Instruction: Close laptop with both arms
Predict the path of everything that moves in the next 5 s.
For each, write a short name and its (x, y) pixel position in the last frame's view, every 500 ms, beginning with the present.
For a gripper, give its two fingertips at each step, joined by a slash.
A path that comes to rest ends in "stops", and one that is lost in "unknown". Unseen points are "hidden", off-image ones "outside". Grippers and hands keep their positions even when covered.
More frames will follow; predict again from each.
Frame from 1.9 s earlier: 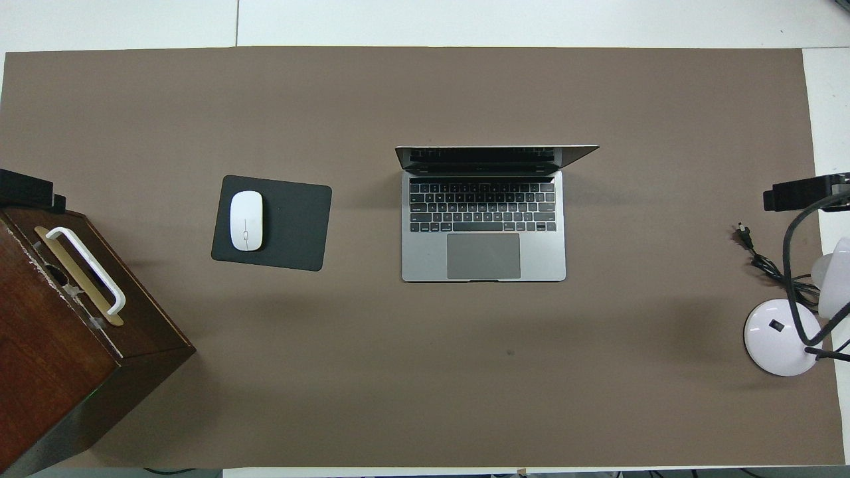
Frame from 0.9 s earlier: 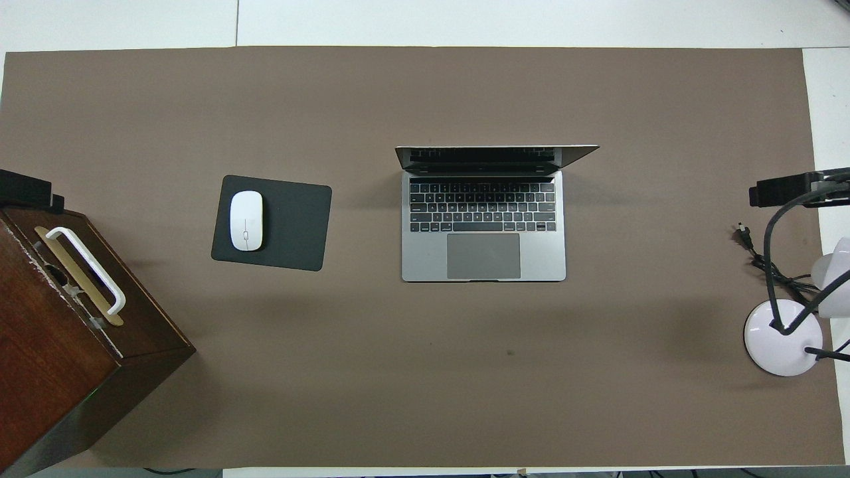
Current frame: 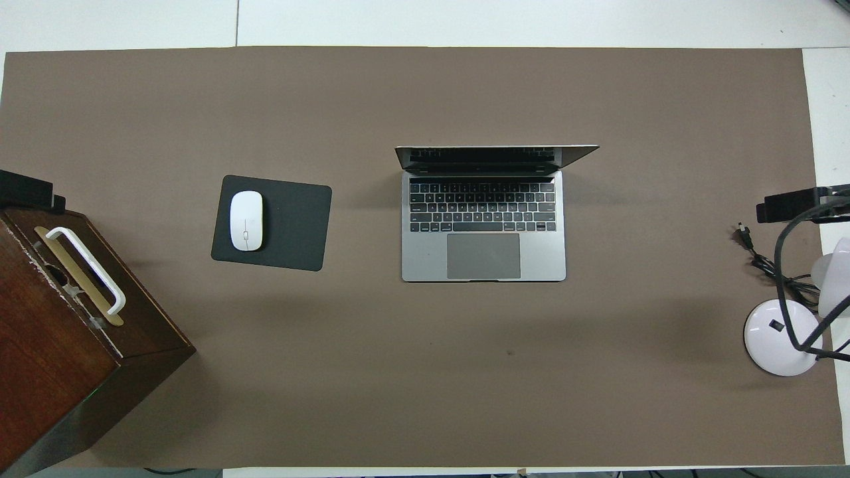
robot's left gripper: (54, 205)/outside (50, 204)/outside (35, 207)/(19, 209) (23, 179)/(23, 179) (75, 161)/(75, 161) (188, 179)/(187, 179) (263, 210)/(262, 210) (330, 235)/(329, 235) (380, 244)/(379, 244) (396, 241)/(396, 240) (400, 240)/(400, 240)
robot's right gripper: (840, 209)/(763, 213) (839, 188)/(776, 188) (812, 175)/(798, 175) (816, 152)/(816, 152) (804, 70)/(804, 70) (727, 31)/(727, 31) (619, 38)/(618, 38) (565, 61)/(564, 61) (563, 85)/(562, 85) (554, 96)/(553, 96) (552, 107)/(551, 107)

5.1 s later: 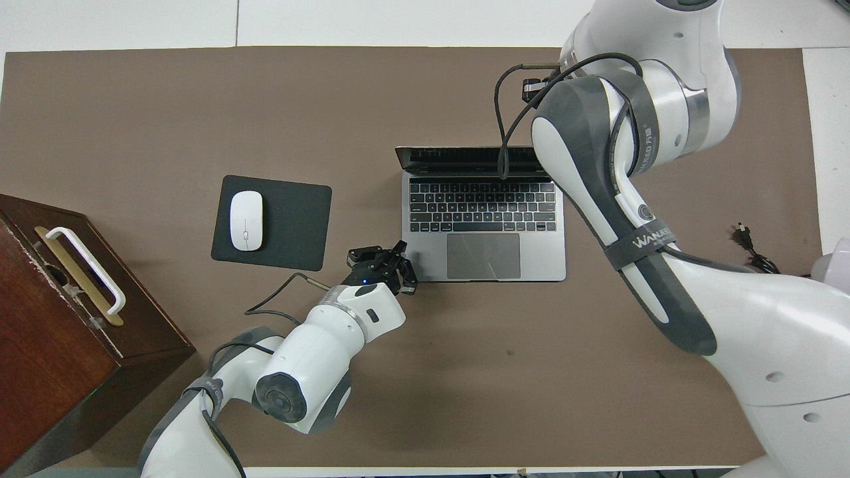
robot's right gripper: (549, 111)/(549, 111) (550, 116)/(550, 116) (546, 125)/(545, 125) (546, 133)/(546, 133) (541, 156)/(540, 156) (533, 195)/(533, 195) (525, 211)/(525, 211) (521, 216)/(520, 216) (517, 217)/(517, 217) stops

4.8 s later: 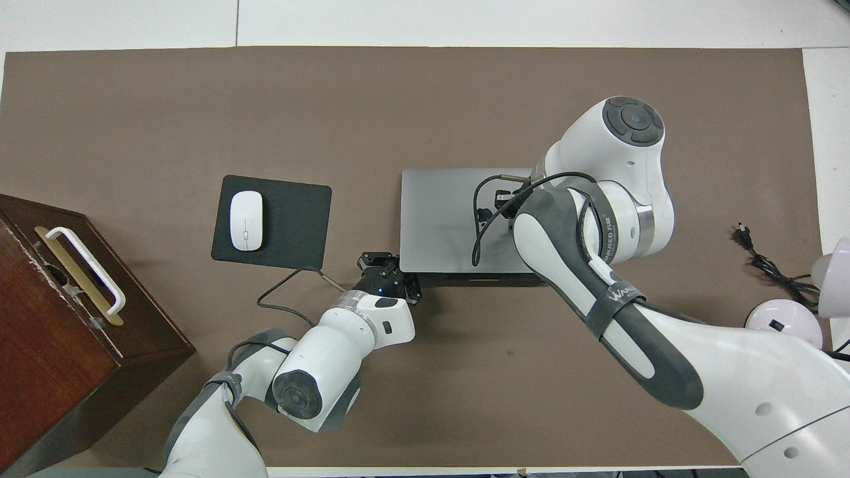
robot's left gripper: (409, 252)/(408, 252) (409, 252)/(408, 252) (409, 252)/(408, 252) (408, 252)/(408, 252) (407, 252)/(407, 252) (400, 258)/(399, 257) (379, 275)/(379, 275) (347, 292)/(347, 291) (283, 292)/(283, 292) (191, 285)/(174, 281) (136, 268)/(75, 264)
robot's right gripper: (513, 221)/(513, 221) (513, 221)/(513, 221) (512, 218)/(512, 218) (522, 204)/(522, 203) (636, 177)/(635, 177) (790, 179)/(789, 179) (827, 197)/(771, 199) (823, 217)/(752, 214) (830, 227)/(757, 225) stops

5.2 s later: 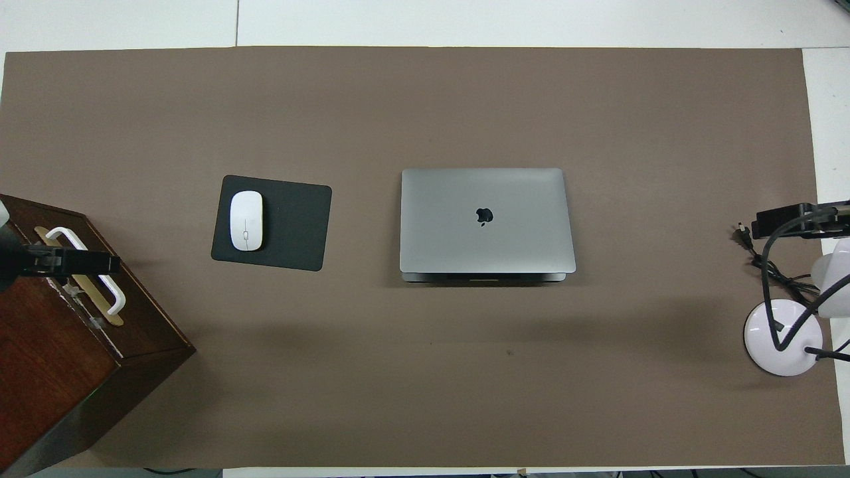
robot's left gripper: (112, 263)/(50, 262) (79, 226)/(12, 227) (73, 192)/(6, 194) (92, 195)/(27, 198) (83, 204)/(16, 208) (79, 209)/(11, 214) (79, 219)/(9, 224) stops
robot's right gripper: (833, 229)/(758, 229) (799, 227)/(729, 231) (768, 230)/(697, 240) (762, 234)/(690, 245) (762, 233)/(691, 243) (761, 216)/(691, 225) (788, 194)/(715, 202) (794, 194)/(721, 202) (800, 196)/(725, 204) stops

